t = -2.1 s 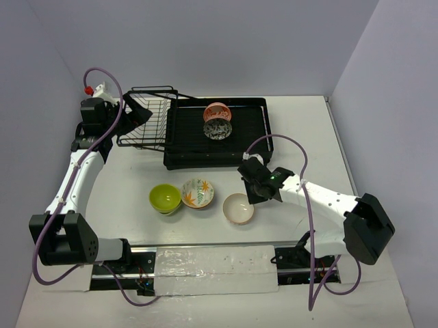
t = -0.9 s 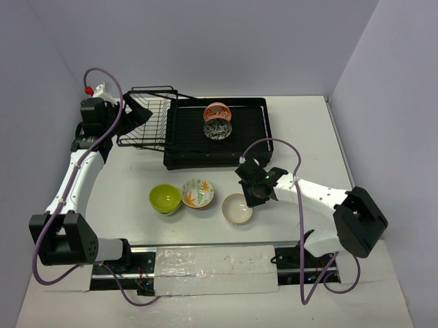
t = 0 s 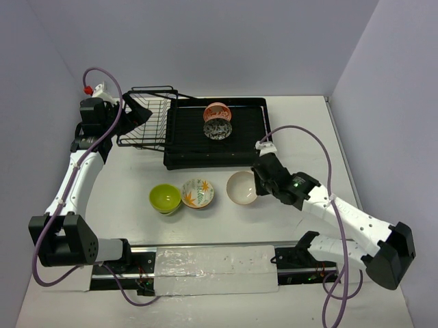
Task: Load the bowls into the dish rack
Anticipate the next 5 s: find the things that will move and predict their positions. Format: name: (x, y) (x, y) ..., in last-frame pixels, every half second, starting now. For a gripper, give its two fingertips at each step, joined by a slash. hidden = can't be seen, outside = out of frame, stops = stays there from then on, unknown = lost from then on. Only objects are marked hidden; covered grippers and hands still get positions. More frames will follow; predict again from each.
cream bowl with striped outside: (242, 187) (237, 161) (228, 131) (224, 128) (222, 133) (221, 134) (219, 133) stops
robot's right gripper: (258, 184)/(258, 184) (256, 150)/(257, 150) (246, 121)/(247, 121) (241, 121)/(242, 121) (237, 128)/(238, 127) (238, 130)/(239, 130) (235, 129)/(236, 129) (233, 128)/(234, 128) stops

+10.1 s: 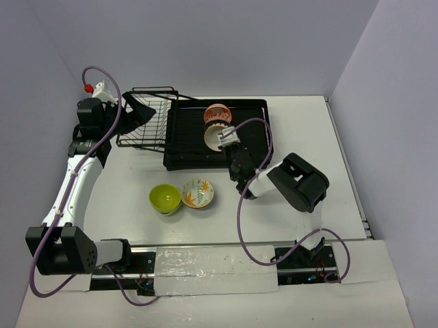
cream bowl with striped outside: (218, 137) (227, 136) (236, 135) (243, 120) (248, 112) (247, 124) (248, 130) (248, 132) stops
robot's right gripper: (231, 132)/(232, 132) (236, 133)/(236, 133) (252, 131)/(253, 131) (263, 118)/(263, 118) (265, 105)/(265, 105) (261, 123)/(261, 123) (262, 125)/(262, 125) (261, 130)/(262, 130) (259, 132)/(262, 132) (257, 133)/(264, 132) (255, 125)/(262, 124)

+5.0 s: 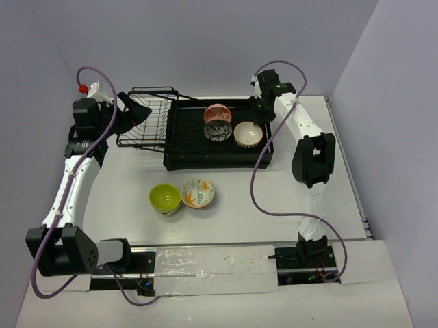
cream bowl with striped outside: (248, 135) (248, 135) (248, 135) (248, 135) (249, 134) (249, 132) (251, 132) (247, 131) (247, 131) (239, 125) (227, 132)
robot's right gripper: (255, 125)/(262, 124) (256, 124)/(263, 123) (258, 130)/(264, 129) (258, 134)/(263, 133) (260, 133)/(264, 133) (262, 130)/(262, 130) (264, 130)/(264, 130) (261, 128)/(261, 128) (262, 126)/(262, 126) (258, 121)/(258, 121) (243, 129)/(243, 129)

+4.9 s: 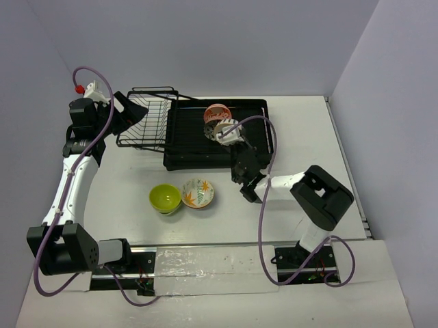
cream bowl with striped outside: (227, 131) (225, 138) (221, 139) (219, 139) (217, 141) stops
robot's right gripper: (244, 128)/(244, 128) (239, 137)/(239, 137) (234, 135)/(234, 135) (232, 134)/(232, 134) stops

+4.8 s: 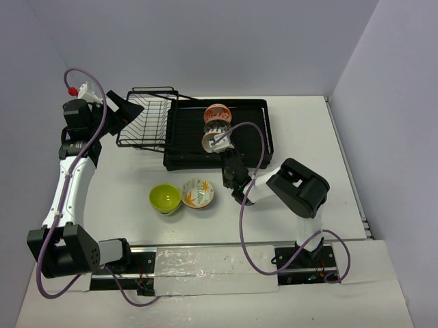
cream bowl with striped outside: (215, 141) (216, 137) (219, 135) (217, 136) (216, 136) (216, 136) (217, 137) (216, 137) (216, 137) (218, 128) (221, 119)
robot's right gripper: (230, 137)/(230, 137) (233, 133)/(233, 133) (234, 131)/(234, 131) (233, 132)/(233, 132) (231, 131)/(231, 131) (230, 132)/(230, 132) (232, 133)/(232, 133) (232, 133)/(232, 133) (231, 132)/(231, 132) (234, 127)/(234, 127) (237, 117)/(237, 117)

